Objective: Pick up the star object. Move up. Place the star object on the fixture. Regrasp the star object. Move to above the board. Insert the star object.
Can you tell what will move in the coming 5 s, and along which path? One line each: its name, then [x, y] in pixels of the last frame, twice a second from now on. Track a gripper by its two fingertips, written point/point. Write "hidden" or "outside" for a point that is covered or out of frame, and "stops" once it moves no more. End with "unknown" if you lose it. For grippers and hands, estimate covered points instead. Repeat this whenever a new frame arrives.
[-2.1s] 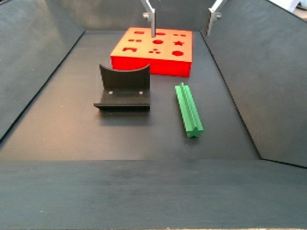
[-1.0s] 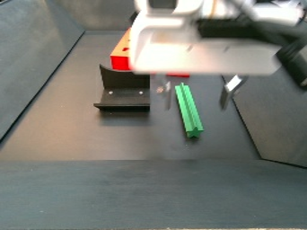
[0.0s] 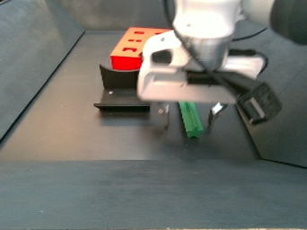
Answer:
green star peg: [189, 110] [189, 110] [189, 110] [189, 110] [197, 110] [201, 109] [201, 108] [203, 97] [207, 78] [209, 58] [203, 31]
gripper: [169, 123]/[207, 125] [174, 109]/[209, 112] [176, 114]/[211, 115] [177, 113]/[212, 115] [189, 112]/[204, 113] [190, 112]/[206, 113] [189, 113]/[204, 113] [191, 99]/[207, 100] [193, 84]/[210, 85] [198, 59]/[217, 61] [198, 34]/[219, 35]

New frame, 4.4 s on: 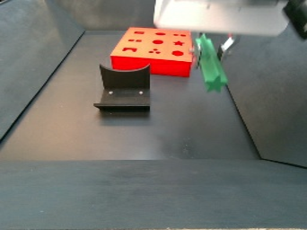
green star peg: [210, 63] [204, 36] [198, 9] [178, 1] [156, 0] [140, 16] [126, 19] [124, 29] [125, 56] [124, 69] [124, 73]
gripper: [196, 65]/[216, 66] [202, 40]/[223, 41] [182, 15]/[203, 16] [163, 4]/[183, 5] [146, 2]/[166, 3] [131, 21]/[149, 23] [117, 21]/[135, 22] [114, 25]/[133, 25] [116, 53]/[133, 53] [116, 75]/[131, 74] [106, 74]/[140, 74]

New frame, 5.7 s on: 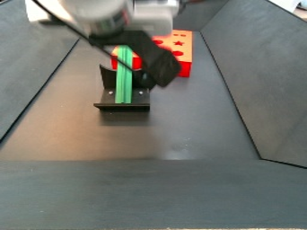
gripper: [99, 42]/[138, 42] [95, 12]/[135, 11] outside outside outside outside outside outside [102, 3]/outside [106, 35]/[143, 32] [109, 58]/[142, 56]

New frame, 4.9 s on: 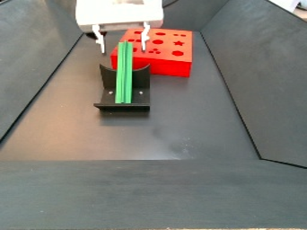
green star peg: [124, 73] [124, 69] [120, 52] [115, 25] [112, 5] [111, 0] hidden hidden hidden hidden hidden
gripper: [108, 54]/[142, 52] [118, 65]/[133, 64] [113, 45]/[129, 44] [108, 17]/[126, 16] outside outside outside outside outside outside outside

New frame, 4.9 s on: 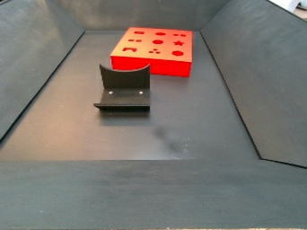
green star peg: hidden [168, 1] [170, 6] [173, 11] [177, 13] [180, 19] stops
gripper: outside outside outside outside outside [176, 4]/[188, 6] [179, 4]/[190, 6] stops

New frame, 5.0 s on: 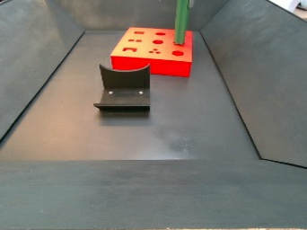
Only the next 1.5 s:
green star peg: [182, 19] [182, 21] [181, 23] [180, 30]
gripper: [180, 4]/[190, 6] [180, 7]/[191, 9] [178, 14]/[188, 16] [177, 23]/[187, 26]

